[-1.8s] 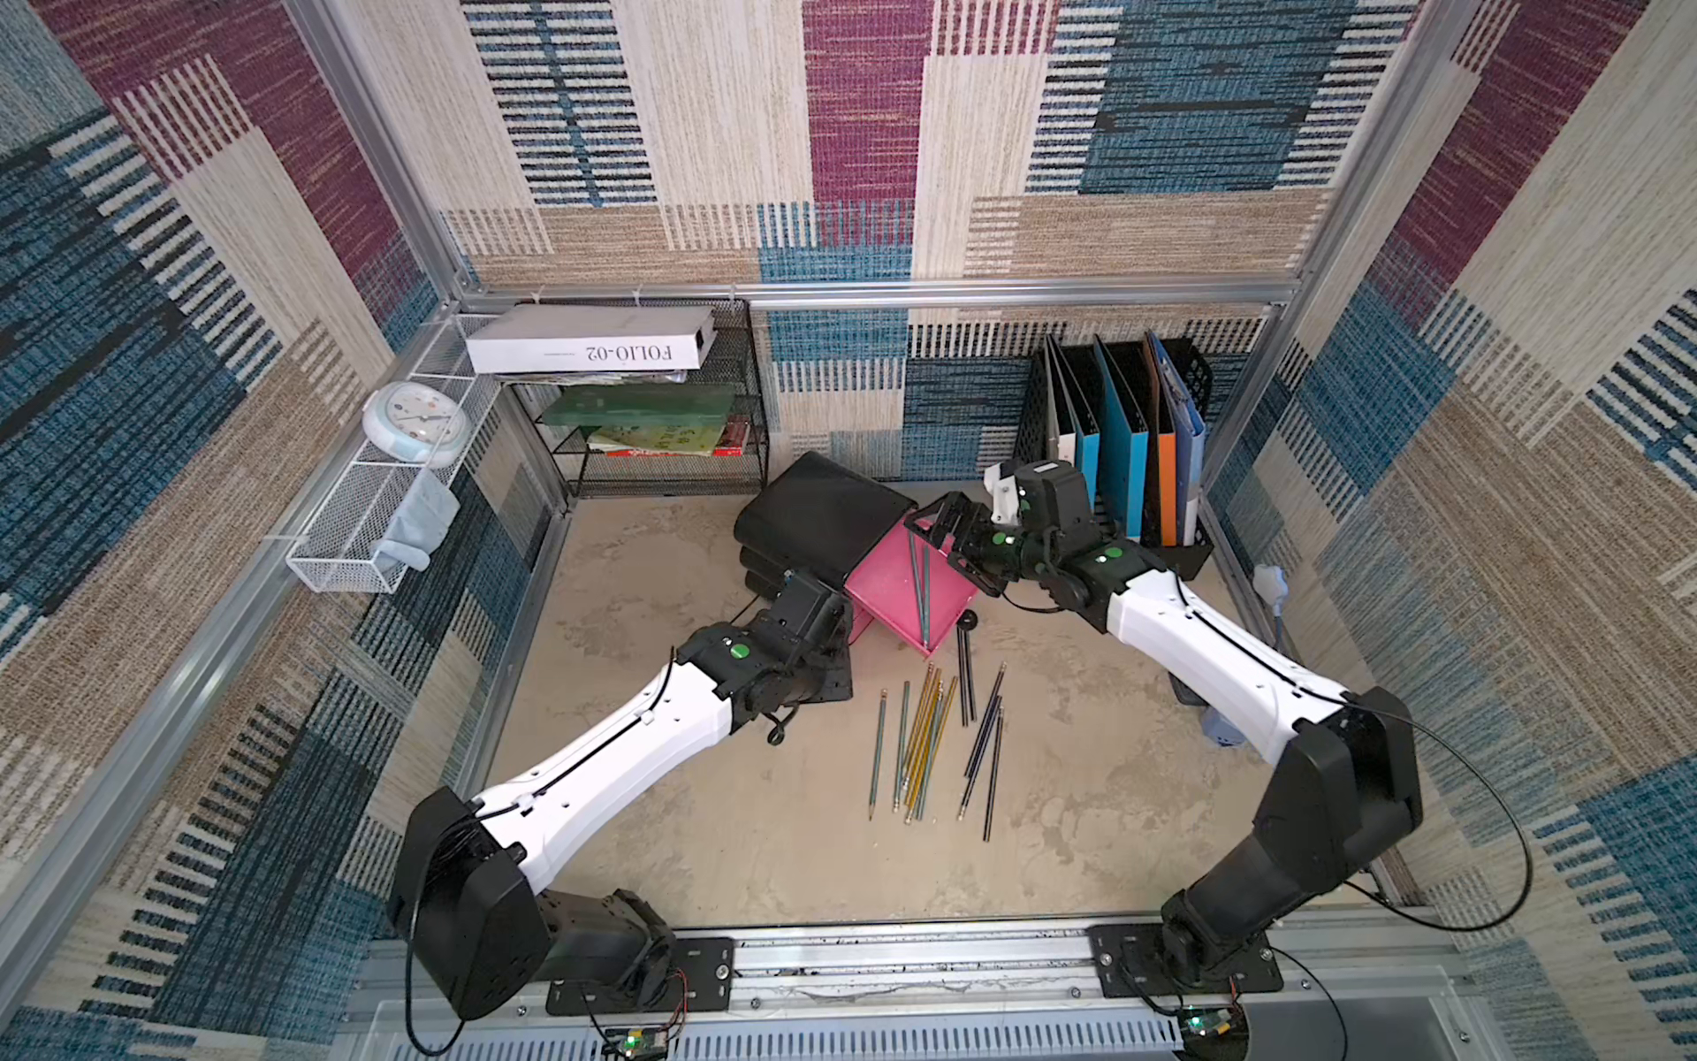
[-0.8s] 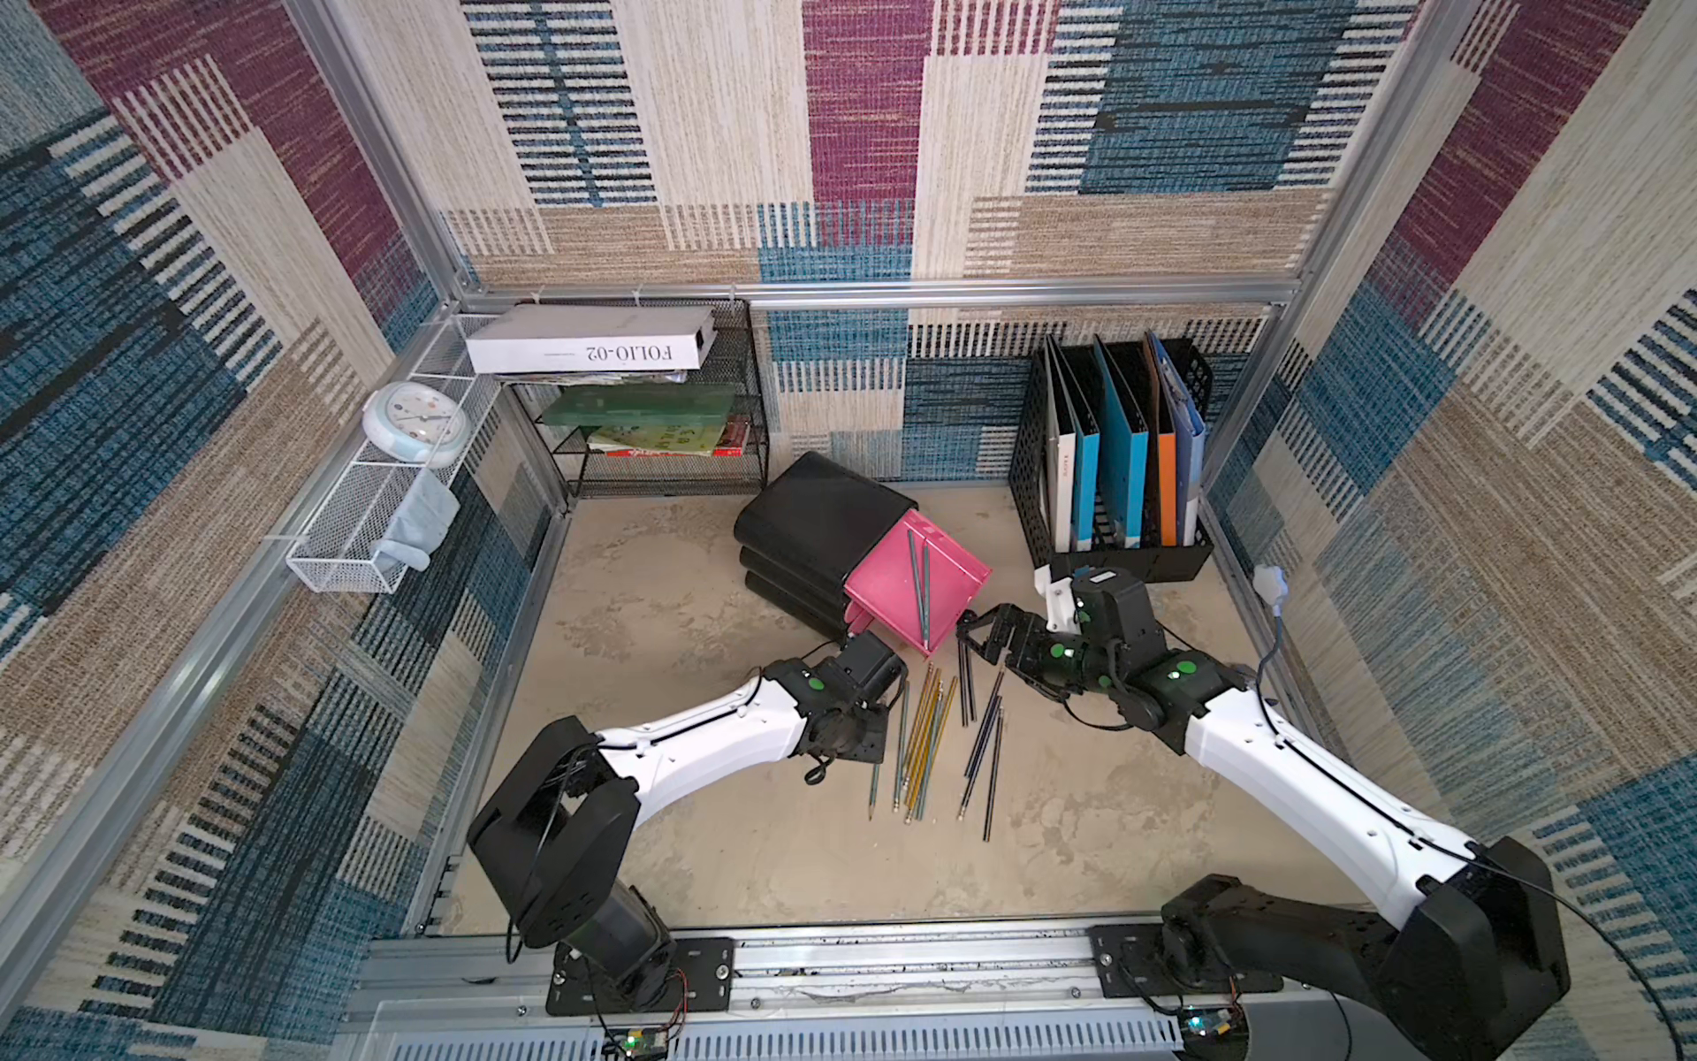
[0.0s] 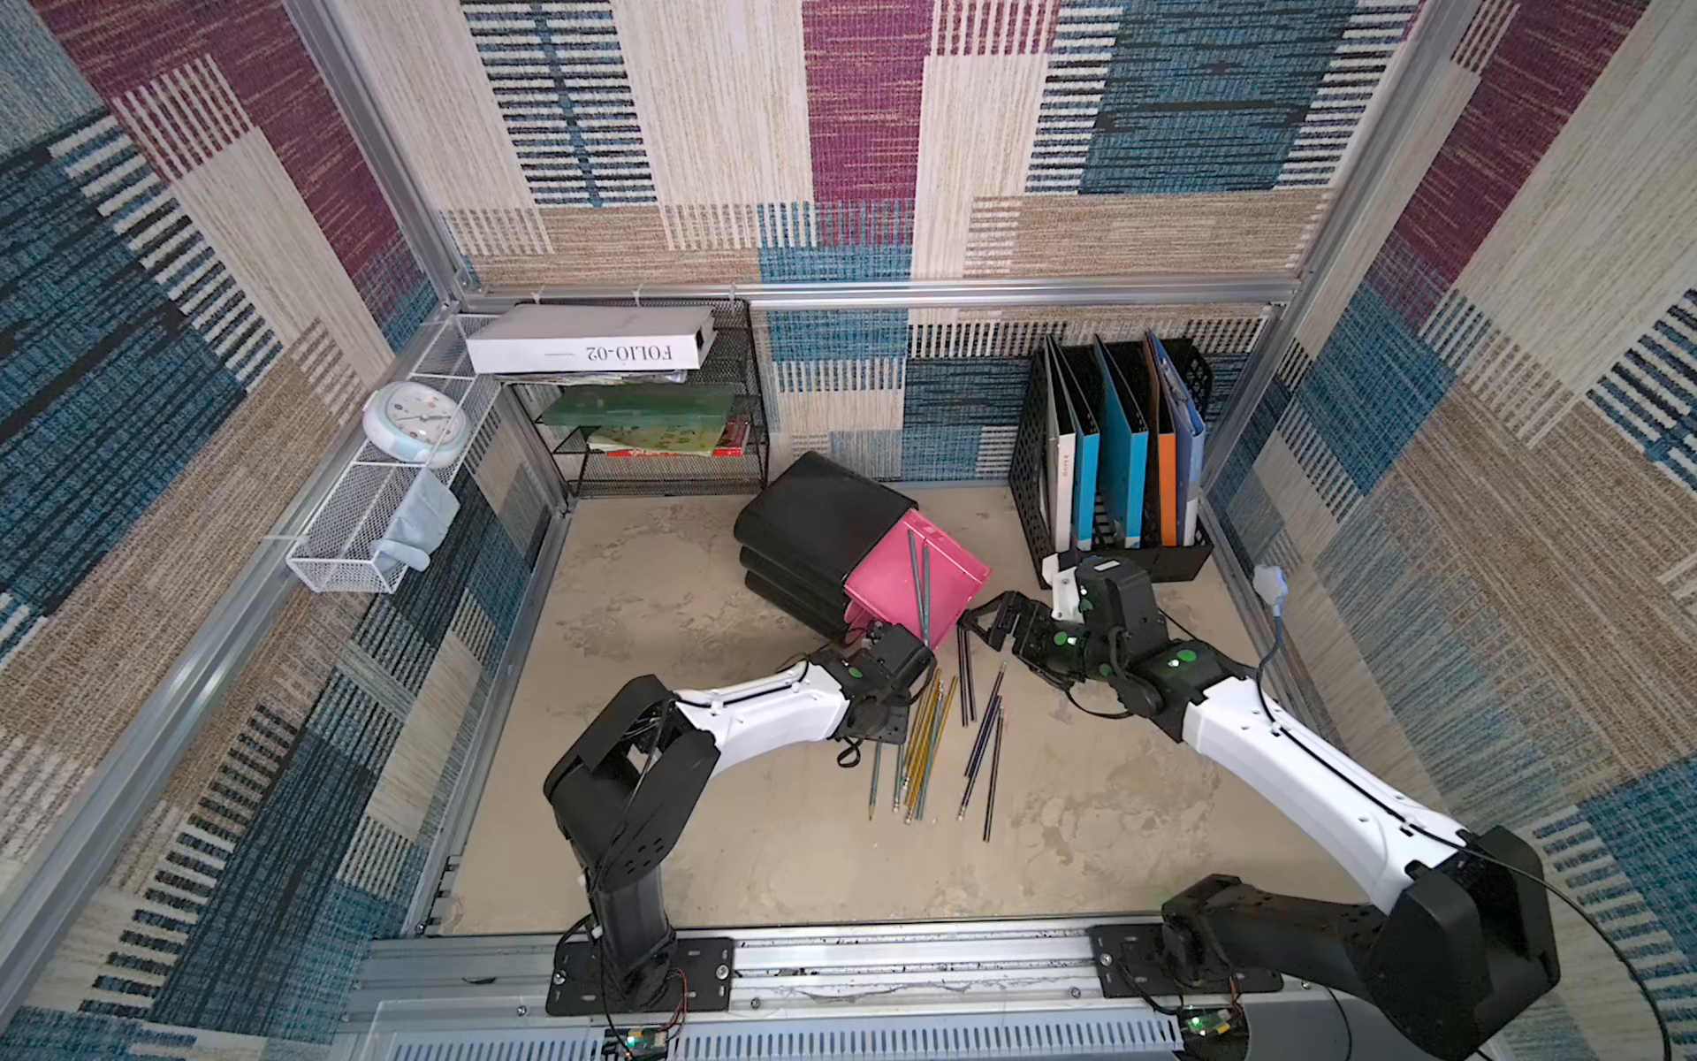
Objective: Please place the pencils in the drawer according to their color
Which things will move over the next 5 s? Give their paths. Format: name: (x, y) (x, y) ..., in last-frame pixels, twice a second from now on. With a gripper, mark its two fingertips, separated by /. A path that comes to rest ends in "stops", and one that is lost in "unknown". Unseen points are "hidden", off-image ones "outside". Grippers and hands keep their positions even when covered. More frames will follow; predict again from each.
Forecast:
green pencil: (878, 756) (878, 756) (870, 757) (863, 759) (859, 754) (859, 743) hidden (920, 584) (917, 584) hidden (907, 589)
robot's left gripper: (860, 715)/(893, 720) (860, 723)/(884, 727) (867, 724)/(875, 725) (867, 730)/(870, 730) (860, 713)/(863, 713) (879, 662)/(881, 662) (922, 567)/(925, 567) (929, 528)/(932, 527) (917, 551)/(920, 550) (906, 563)/(931, 561) (922, 528)/(958, 525)

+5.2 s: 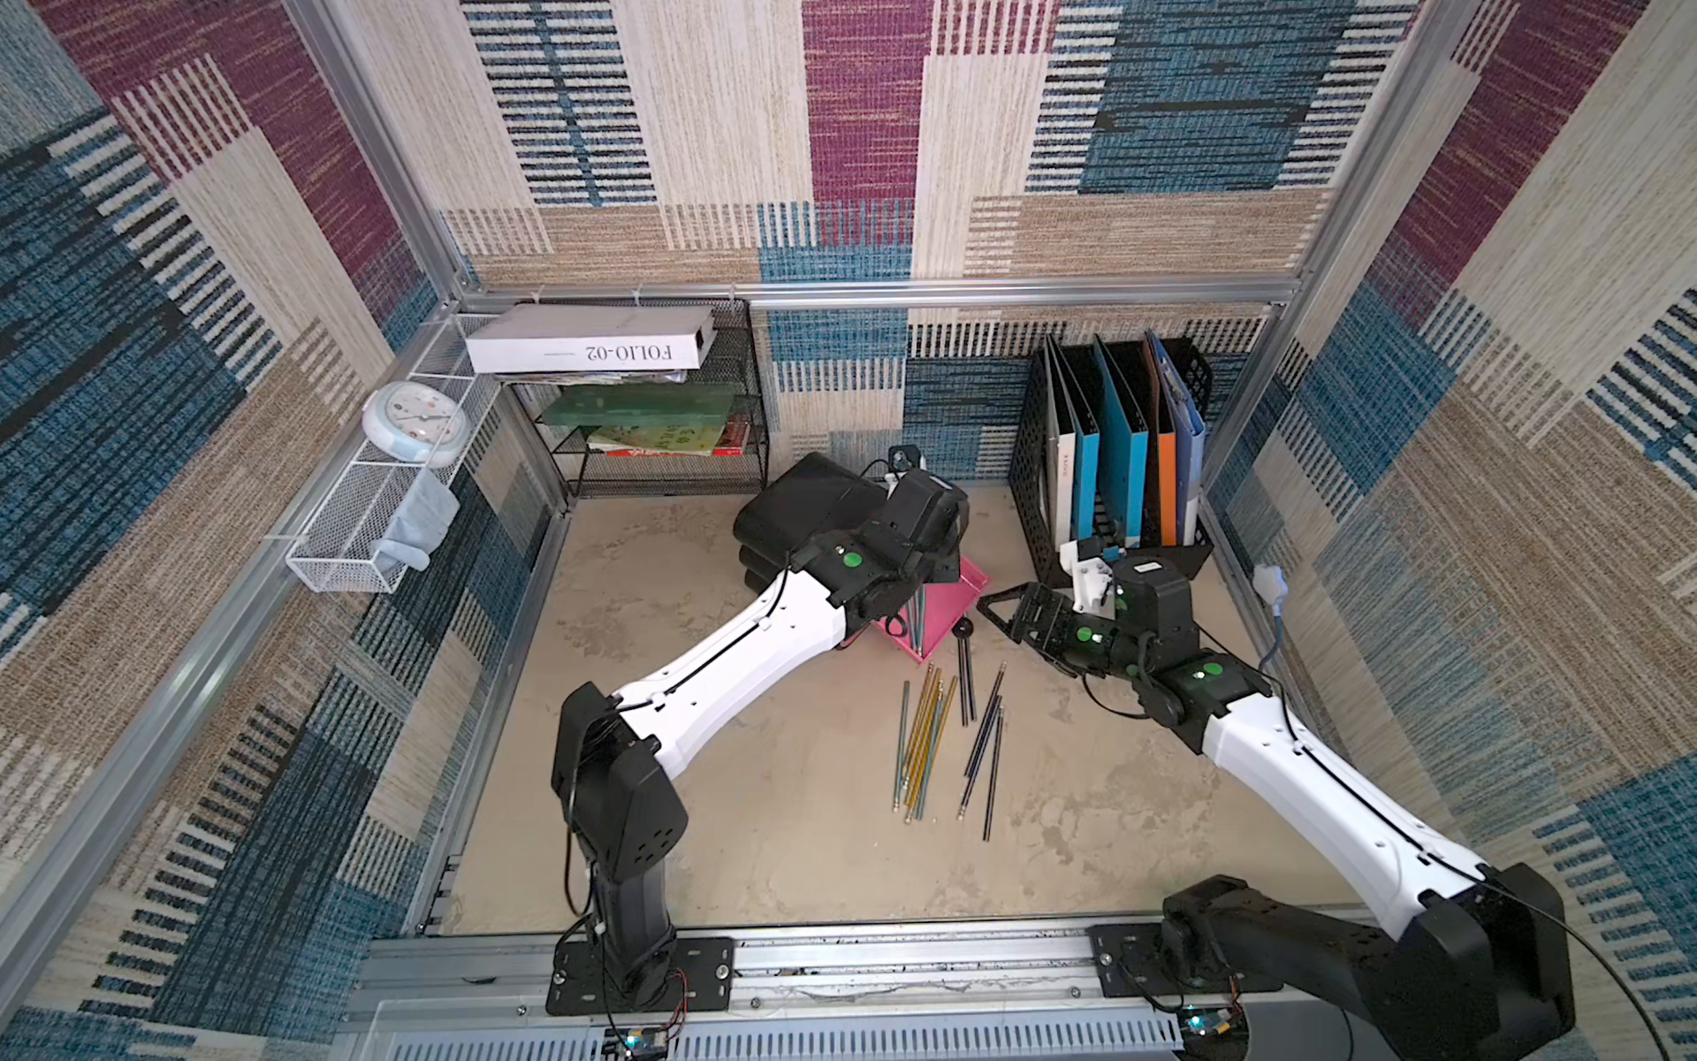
robot's left gripper: (910, 539)/(947, 537) (847, 661)/(885, 662) (856, 729)/(892, 732) (874, 734)/(908, 740) (873, 735)/(907, 742) (862, 739)/(894, 745) (868, 728)/(900, 733) (871, 733)/(902, 738) (873, 739)/(886, 740) (877, 739)/(879, 739) (869, 740)/(871, 740)
robot's right gripper: (980, 602)/(1019, 629) (989, 625)/(1025, 651) (986, 637)/(1022, 665) (983, 631)/(1019, 661) (979, 626)/(1017, 656) (978, 622)/(1016, 652) (978, 621)/(1015, 650) (977, 620)/(1014, 650) (977, 616)/(1014, 645) (977, 608)/(1014, 638) (975, 595)/(1011, 624)

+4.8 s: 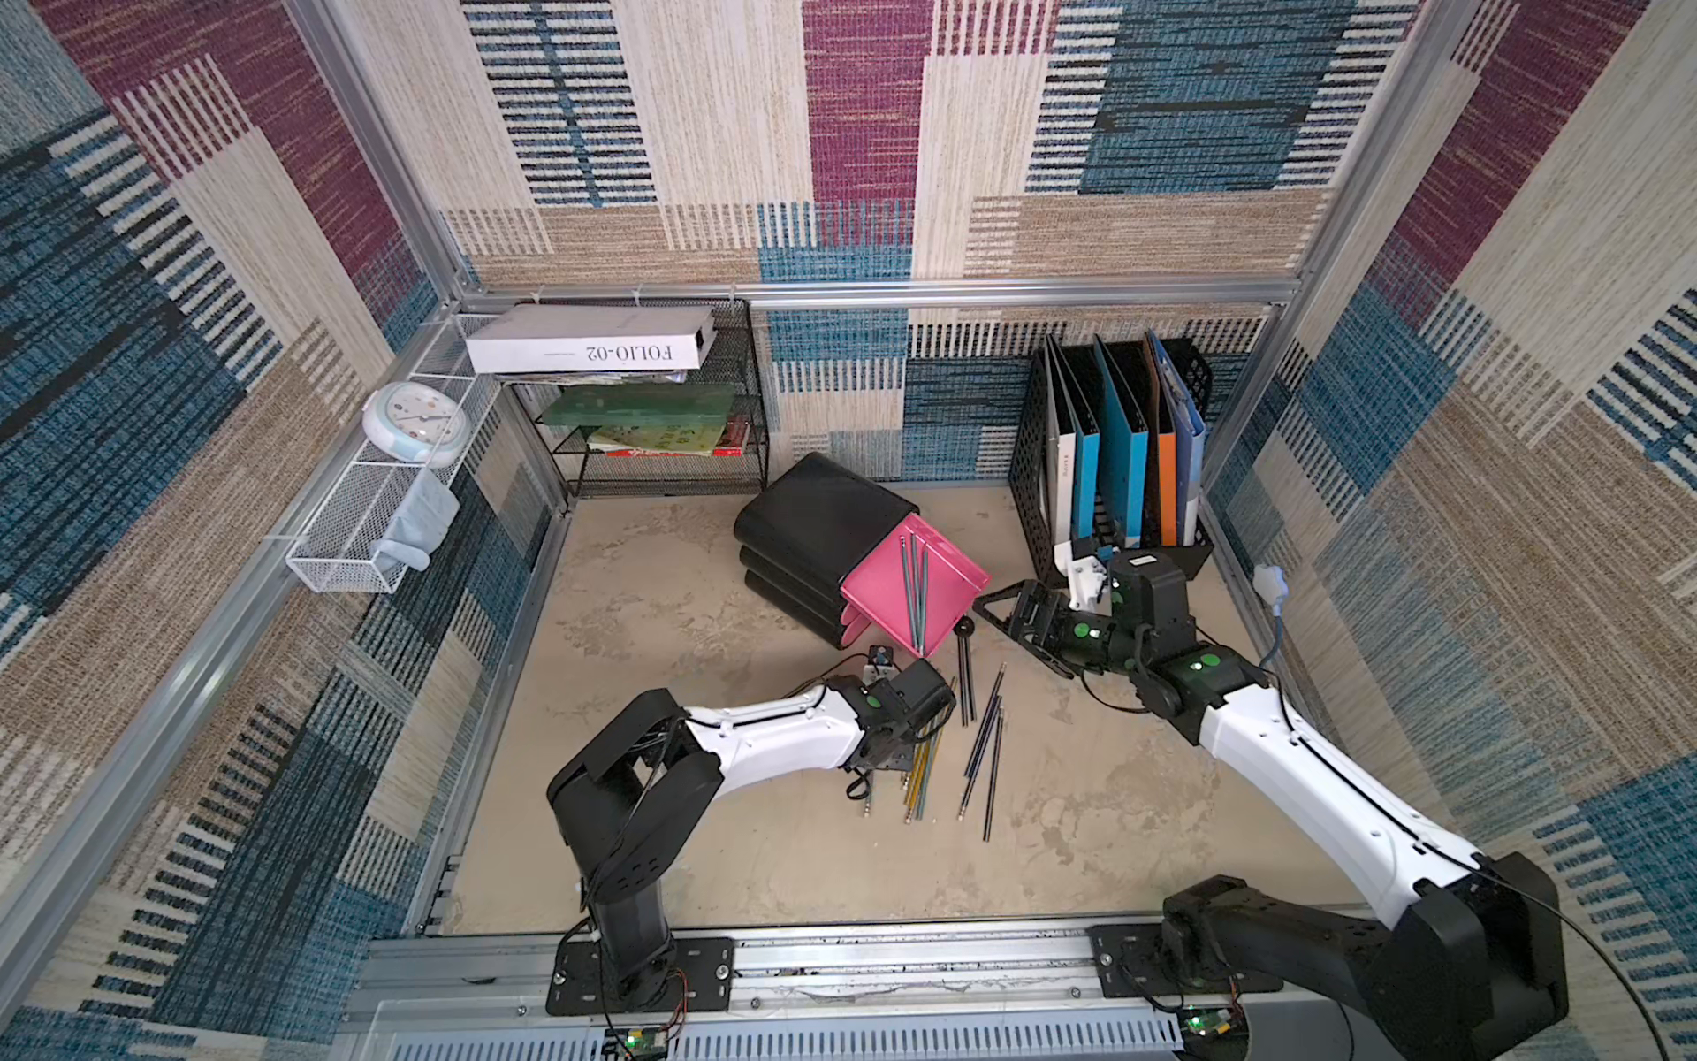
green pencil: (878, 751) (883, 735) (888, 720) (880, 721) (853, 740) (830, 742) (820, 740) (816, 740) (814, 744) (817, 730) (845, 660)
robot's left gripper: (873, 743)/(875, 743) (866, 733)/(868, 733) (874, 687)/(877, 687) (909, 609)/(910, 609) (847, 677)/(882, 677) (821, 743)/(856, 742) (800, 760)/(833, 758) (806, 769)/(825, 768) (813, 774)/(817, 774) (811, 761)/(814, 761) (838, 677)/(841, 677)
robot's right gripper: (976, 603)/(1013, 632) (975, 551)/(1012, 576) (974, 559)/(1010, 585) (975, 600)/(1010, 628) (980, 616)/(1015, 643) (981, 611)/(1016, 639) (978, 603)/(1014, 632) (978, 600)/(1013, 629) (981, 596)/(1016, 625) (981, 602)/(1017, 631) (978, 613)/(1014, 643)

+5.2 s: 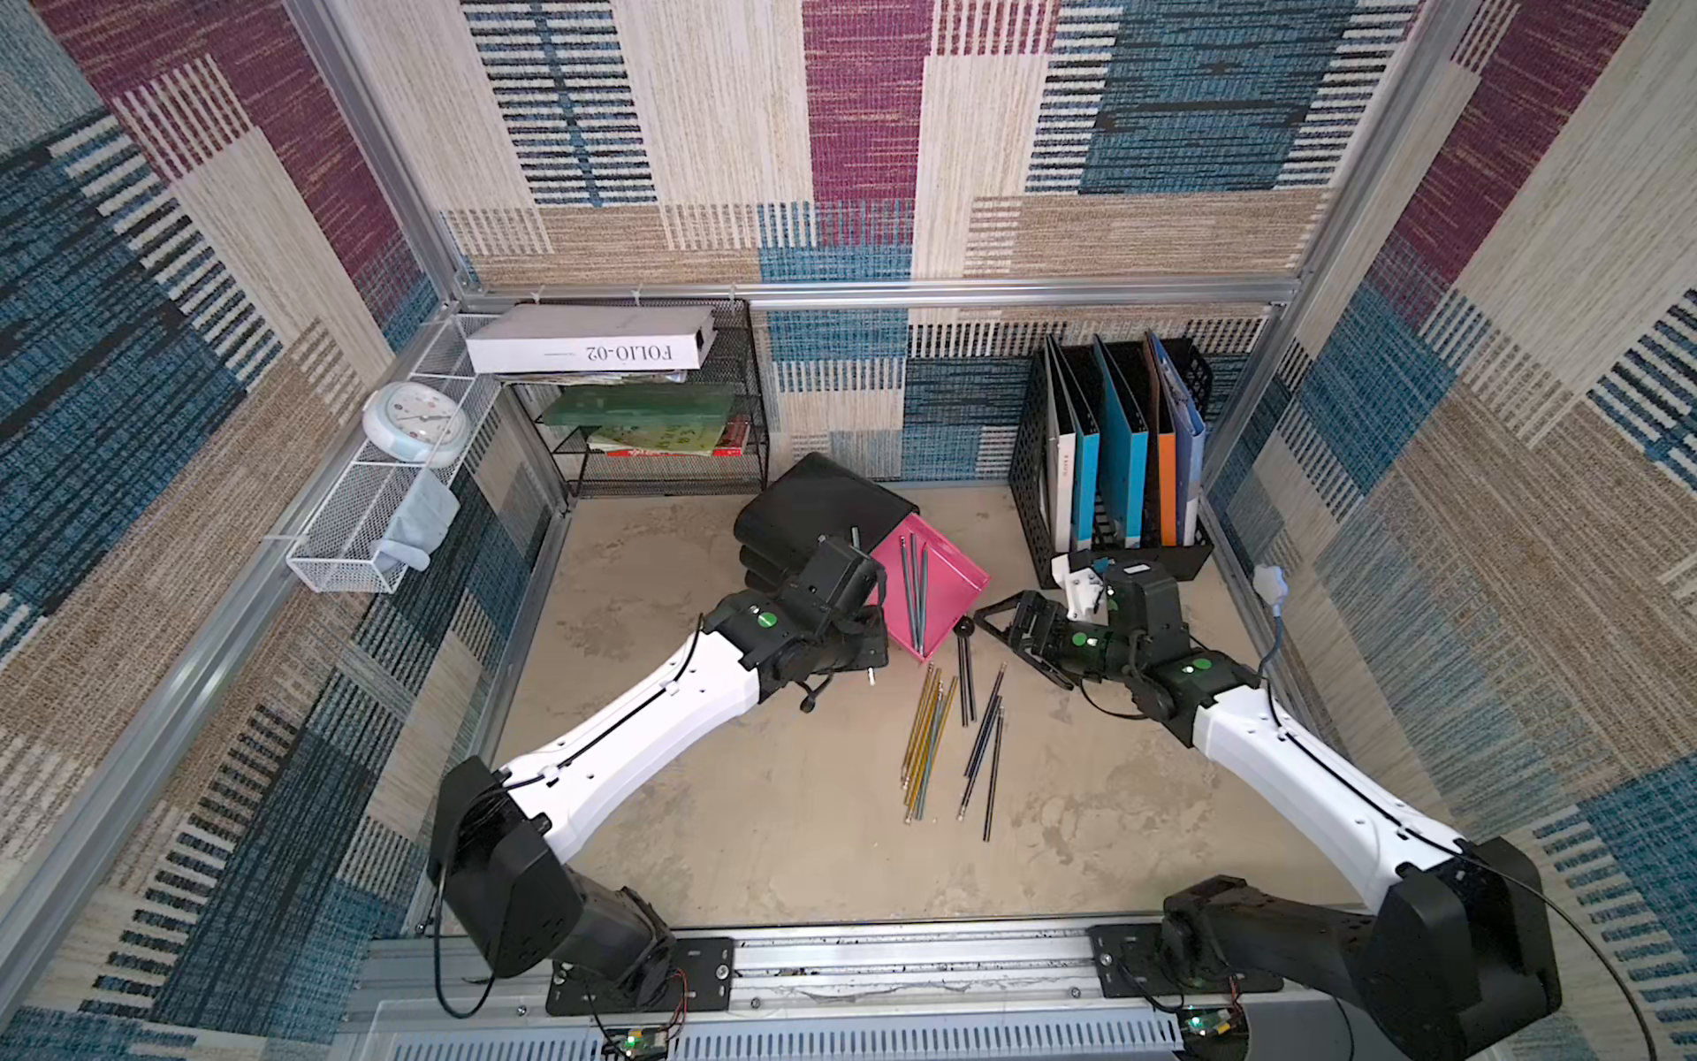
green pencil: (867, 621) (915, 584) (917, 592) (920, 598) (917, 594) hidden (917, 592) stops
robot's left gripper: (867, 640)/(870, 640) (917, 577)/(920, 577) (918, 589)/(921, 589) (915, 612)/(920, 612) (911, 601)/(946, 600) (903, 614)/(941, 616) (906, 739)/(939, 751) (935, 784)/(954, 793) (925, 786)/(942, 793) stops
robot's right gripper: (977, 615)/(1013, 645) (985, 610)/(1022, 641) (992, 609)/(1029, 641) (992, 609)/(1028, 642) (992, 608)/(1029, 641) (996, 610)/(1032, 642) (996, 638)/(1031, 671) stops

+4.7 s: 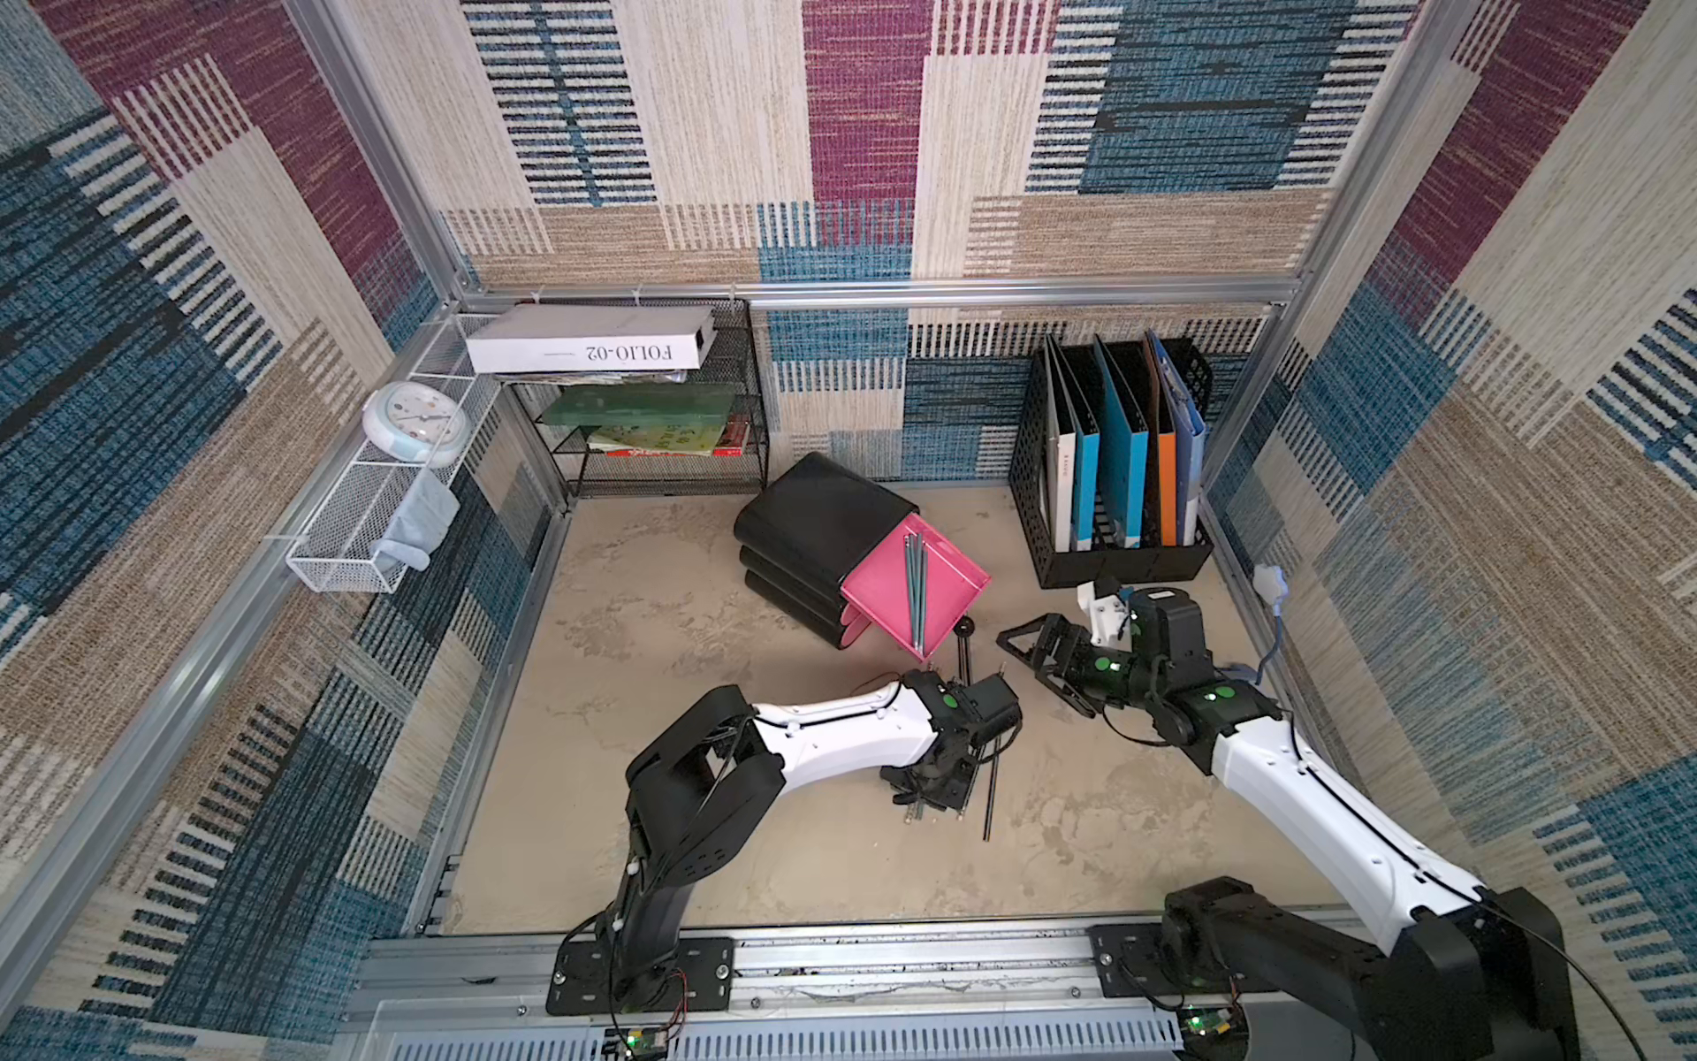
green pencil: (928, 759) (926, 759) (925, 758) (919, 762) (907, 775) hidden (917, 639) hidden (909, 597) stops
robot's left gripper: (919, 789)/(934, 795) (919, 792)/(927, 795) (921, 792)/(924, 794) (914, 783)/(917, 784) (902, 818)/(905, 820) (916, 765)/(920, 767) (940, 650)/(944, 650) (935, 645)/(938, 644) (929, 632)/(932, 631) (911, 616)/(924, 610) (921, 602)/(952, 592)

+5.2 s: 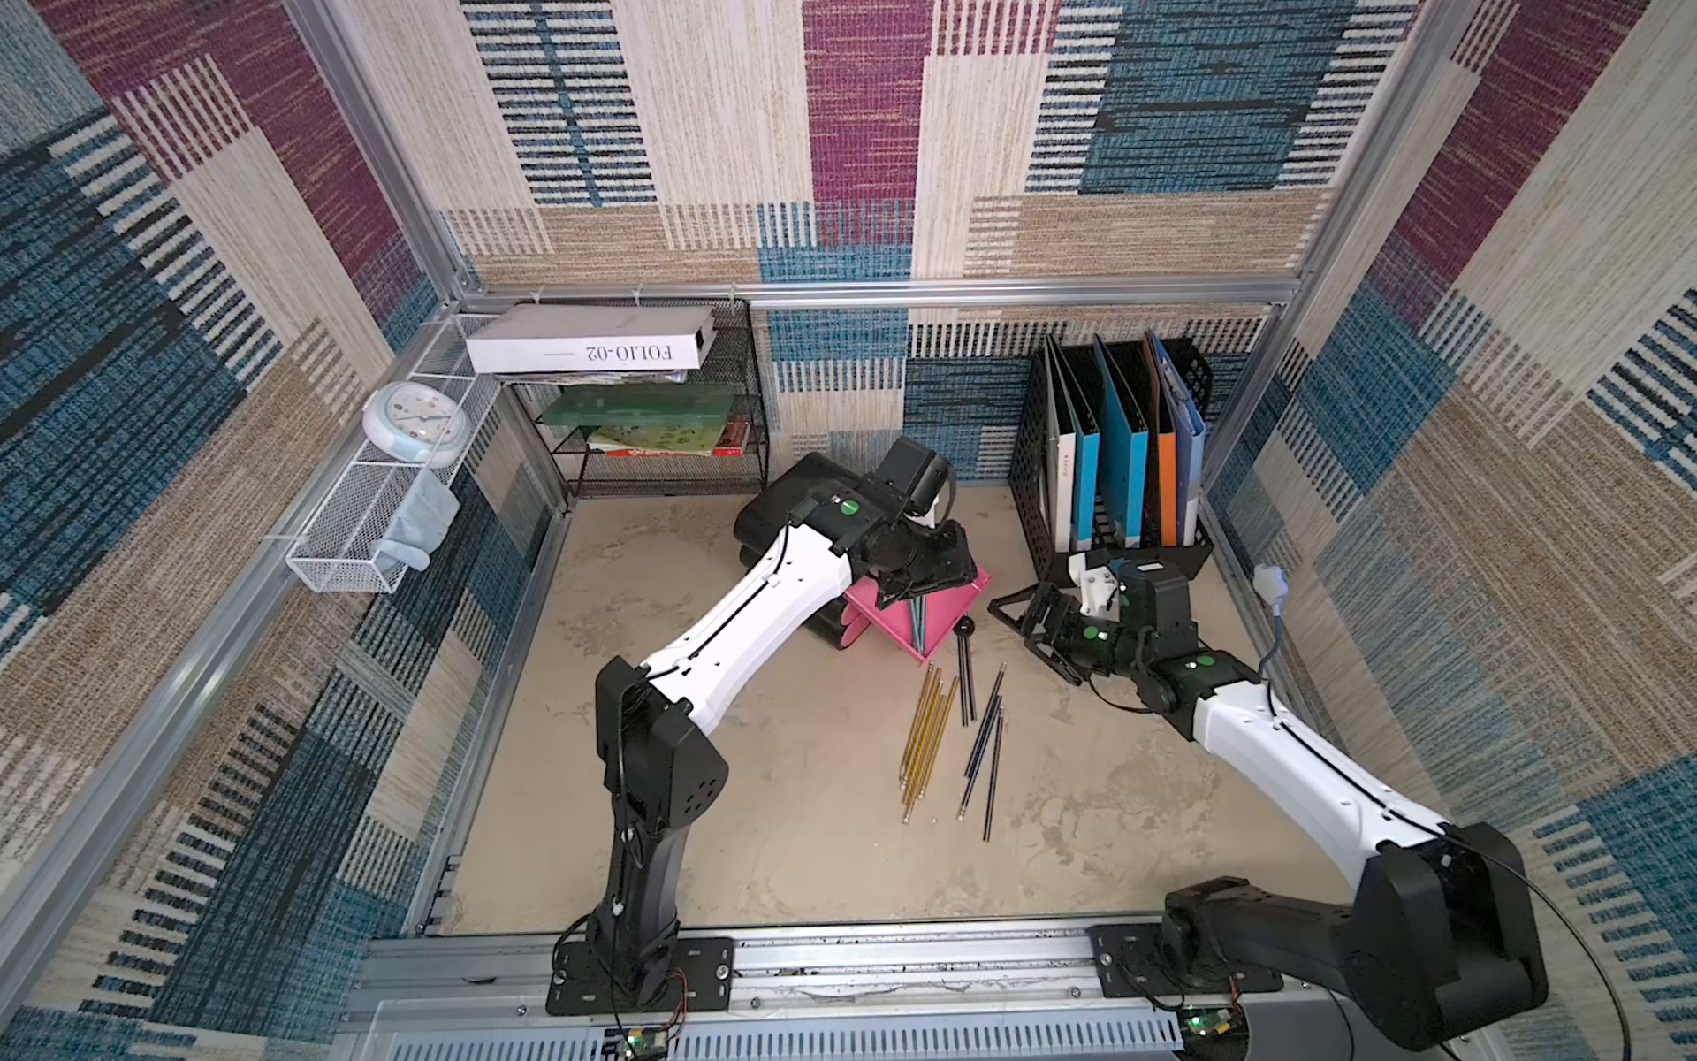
pink drawer with black knob: (915, 584) (915, 584) (915, 584) (915, 584) (881, 557) (853, 535) stops
robot's left gripper: (939, 582)/(974, 573) (836, 510)/(871, 501) (798, 502)/(831, 498) (801, 519)/(832, 517) (804, 515)/(834, 513) (810, 514)/(838, 511) stops
robot's right gripper: (992, 604)/(1025, 639) (983, 601)/(1016, 633) (967, 594)/(999, 623) (951, 577)/(976, 609) (924, 542)/(944, 575) (889, 522)/(912, 556) (895, 514)/(919, 548) (867, 503)/(892, 538) (891, 528)/(915, 563) (903, 573)/(919, 606) (894, 573)/(903, 598)

